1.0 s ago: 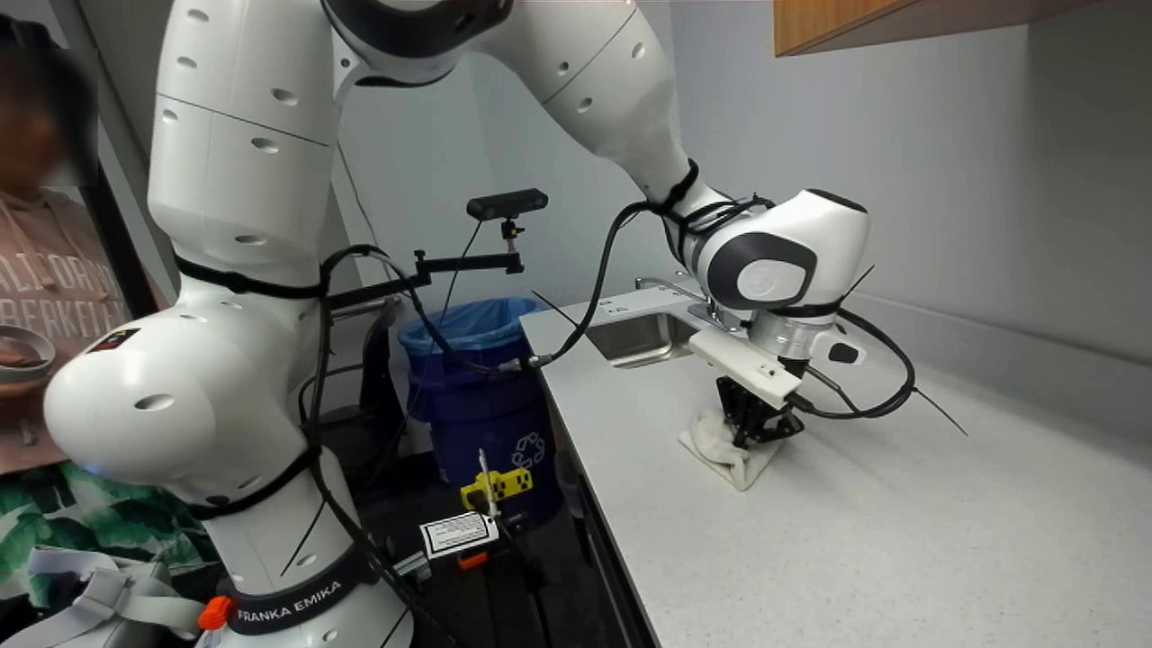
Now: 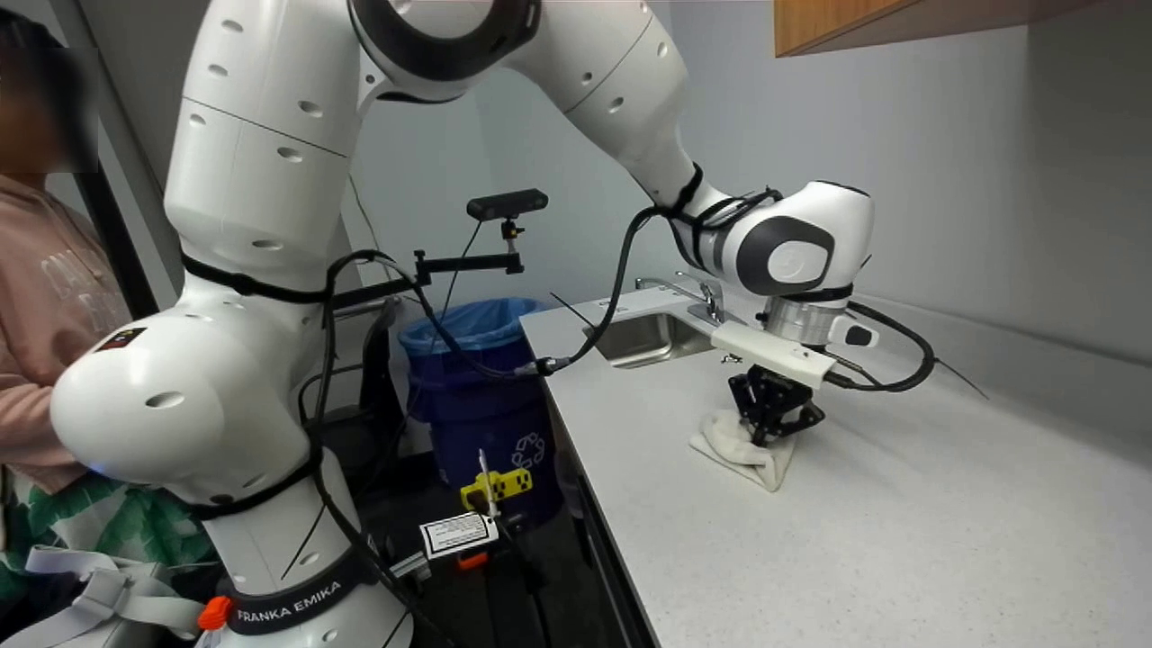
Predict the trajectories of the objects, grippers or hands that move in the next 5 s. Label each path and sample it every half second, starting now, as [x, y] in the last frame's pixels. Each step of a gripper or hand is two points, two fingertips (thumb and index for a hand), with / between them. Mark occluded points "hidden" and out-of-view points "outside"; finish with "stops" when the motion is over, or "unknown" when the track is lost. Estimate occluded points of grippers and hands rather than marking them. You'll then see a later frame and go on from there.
white cloth: [745, 448] [813, 433] [851, 425] [843, 429] [786, 441] [746, 449] [729, 445] stops
person's hand: outside outside outside [74, 356]/[97, 380] [43, 345]/[78, 367] [48, 317]/[101, 333] [57, 297]/[121, 307] [51, 281]/[118, 287] [37, 263]/[108, 266] [23, 248]/[93, 250] [5, 231]/[59, 230]
gripper: [758, 453]/[757, 453] [832, 438]/[831, 438] [873, 427]/[872, 427] [862, 432]/[862, 432] [802, 447]/[801, 446] [756, 455]/[756, 454] [740, 447]/[739, 446] [743, 443]/[743, 443] [741, 438]/[737, 436] [750, 435]/[711, 424] [753, 416]/[694, 404]

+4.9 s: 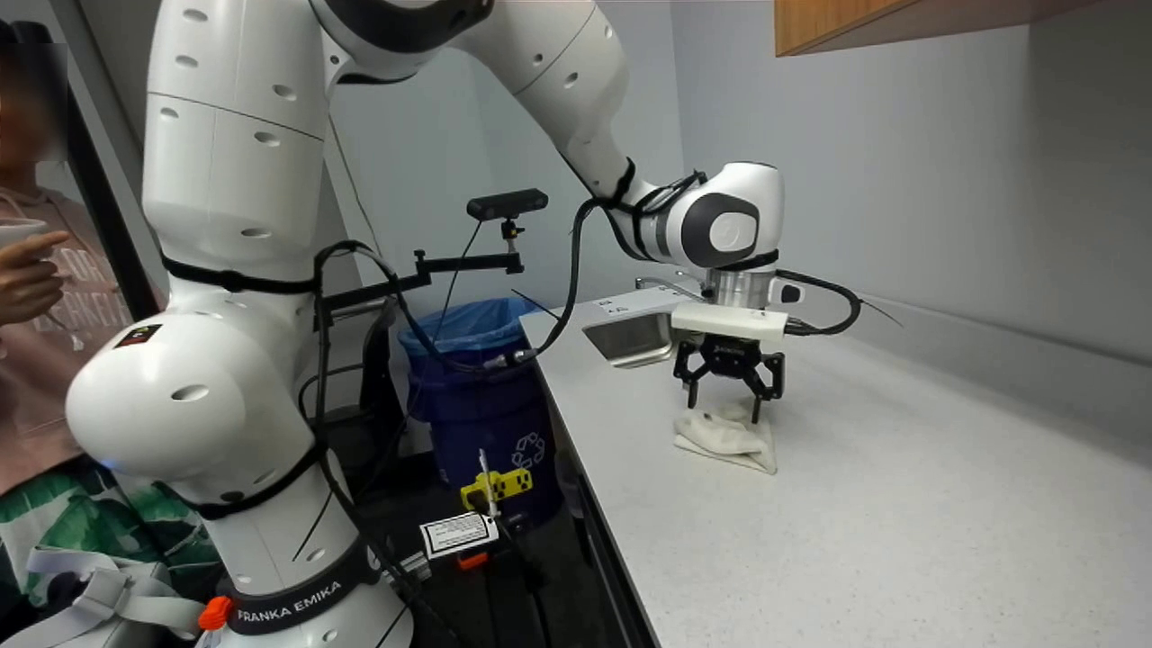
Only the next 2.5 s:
person's hand: [7, 232]/[68, 234] [0, 227]/[33, 221] outside outside outside [45, 387]/[72, 414]
gripper: [754, 421]/[696, 408] [751, 408]/[692, 399] [756, 402]/[695, 402] [761, 396]/[700, 401] [754, 398]/[693, 403] [752, 399]/[691, 404]

